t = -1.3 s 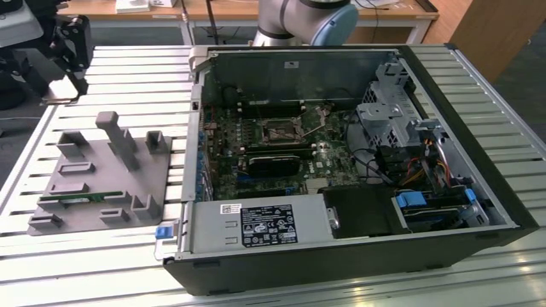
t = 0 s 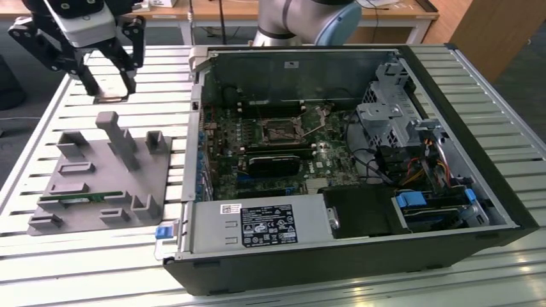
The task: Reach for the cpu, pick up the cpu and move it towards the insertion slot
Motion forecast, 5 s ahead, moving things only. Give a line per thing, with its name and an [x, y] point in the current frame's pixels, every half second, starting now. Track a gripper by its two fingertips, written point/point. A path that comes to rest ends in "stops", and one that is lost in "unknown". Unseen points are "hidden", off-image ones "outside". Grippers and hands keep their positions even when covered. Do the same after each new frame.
square silver CPU: [110, 90] [115, 87] [126, 84] [139, 82] [155, 82] [171, 82] [187, 82] [202, 82] [217, 82] [232, 82] [246, 81]
robot gripper: [94, 91]/[131, 89] [98, 88]/[136, 86] [109, 86]/[147, 83] [122, 84]/[160, 82] [138, 84]/[174, 81] [154, 84]/[190, 81] [170, 84]/[205, 81] [185, 84]/[220, 81] [200, 83]/[235, 81] [215, 83]/[249, 81] [229, 83]/[263, 81]

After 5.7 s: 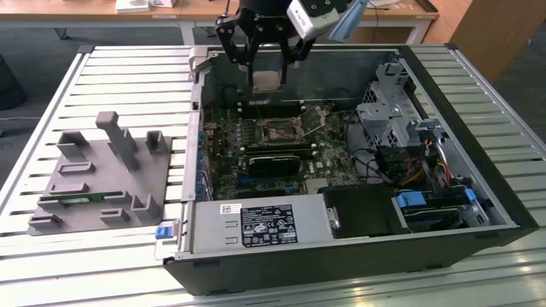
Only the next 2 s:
square silver CPU: [266, 81] [269, 77] [273, 73] [276, 69] [279, 66]
robot gripper: [250, 83]/[283, 81] [254, 79]/[286, 77] [257, 75]/[289, 73] [261, 71]/[292, 69] [265, 67]/[295, 66]

